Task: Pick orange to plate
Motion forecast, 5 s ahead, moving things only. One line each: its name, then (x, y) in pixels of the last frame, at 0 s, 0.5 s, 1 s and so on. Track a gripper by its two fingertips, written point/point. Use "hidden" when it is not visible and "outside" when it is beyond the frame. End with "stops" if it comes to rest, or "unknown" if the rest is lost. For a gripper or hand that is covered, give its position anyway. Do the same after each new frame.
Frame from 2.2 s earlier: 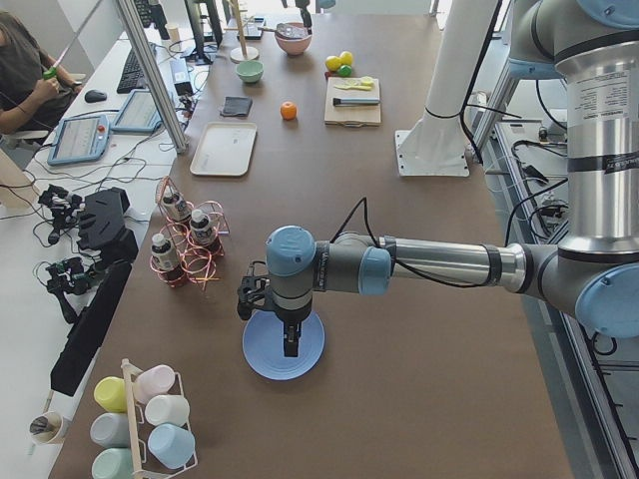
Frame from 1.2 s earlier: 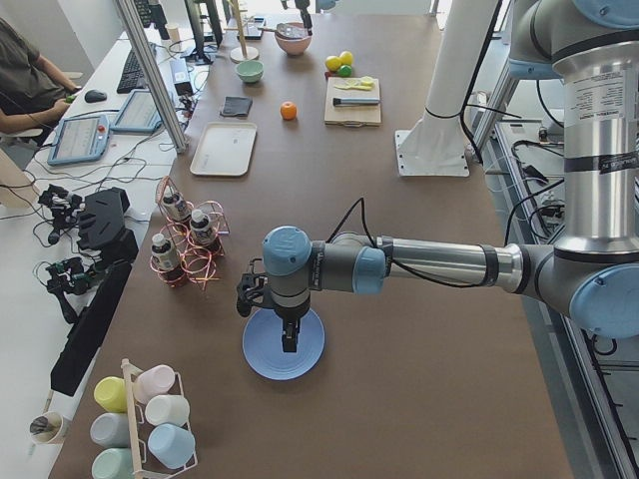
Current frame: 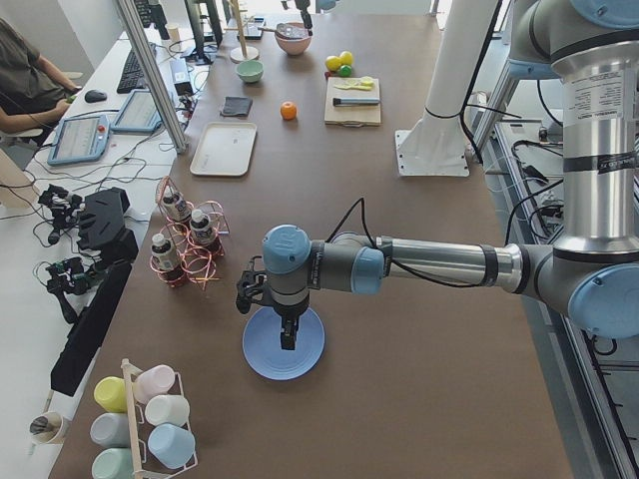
robot's left gripper: (290, 343)/(295, 308) (291, 344)/(296, 309) (292, 344)/(297, 309) (292, 343)/(296, 308) (287, 345)/(292, 310) (261, 367)/(269, 331) (254, 380)/(263, 345) (257, 384)/(267, 351) (262, 384)/(271, 353) (267, 386)/(274, 361) (271, 382)/(274, 367)

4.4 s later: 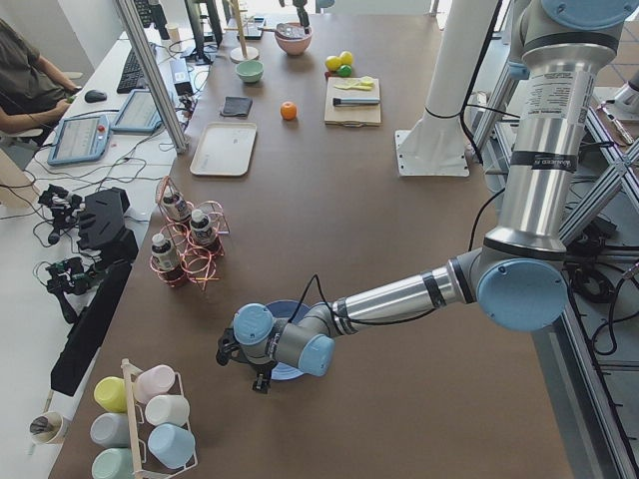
blue plate: (284, 341) (281, 332) (278, 323) (279, 301) (289, 244) (299, 187) (312, 157) (329, 150) (341, 146) stops
robot's left gripper: (266, 386)/(273, 359) (269, 386)/(275, 364) (271, 374)/(272, 371) (262, 336)/(262, 334) (273, 260)/(273, 258) (302, 196)/(302, 195) (326, 175)/(326, 174) (345, 167)/(344, 167) (347, 165)/(347, 165) (348, 171)/(346, 158) (341, 169)/(338, 153)
robot's right gripper: (309, 37)/(305, 29) (309, 36)/(304, 29) (308, 36)/(304, 29) (305, 35)/(299, 28) (304, 42)/(298, 35) (300, 66)/(295, 58) (295, 90)/(291, 81) (289, 103)/(285, 93) (290, 113)/(286, 102) (292, 116)/(288, 106) (290, 111)/(287, 103)

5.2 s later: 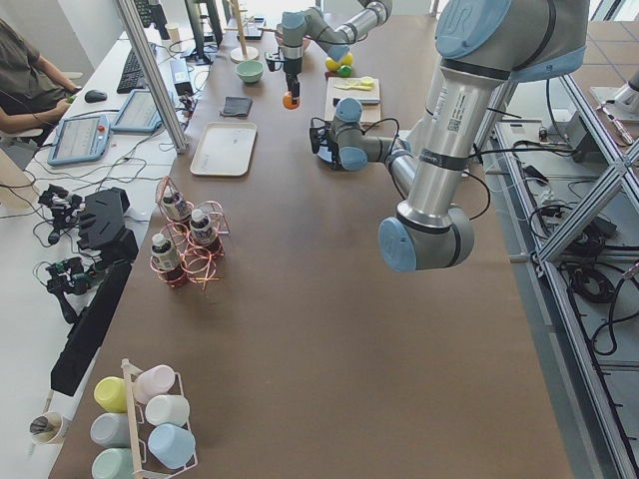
orange: (291, 100) (318, 118) (342, 134) (342, 141) stops
robot's left gripper: (332, 170)/(329, 154) (303, 194)/(302, 176) (296, 202)/(295, 183) (296, 202)/(295, 182) (296, 202)/(295, 181) (282, 206)/(282, 185) (254, 245)/(260, 219) (250, 302)/(260, 270) (269, 328)/(277, 293) (275, 331)/(283, 296) (274, 333)/(282, 298)
robot's right gripper: (296, 107)/(293, 98) (331, 128)/(327, 118) (347, 142)/(342, 132) (346, 148)/(341, 137) (345, 150)/(339, 138) (327, 123)/(323, 112) (302, 69)/(298, 60) (297, 31)/(293, 22) (309, 13)/(305, 5) (317, 12)/(313, 5) (318, 12)/(314, 5)

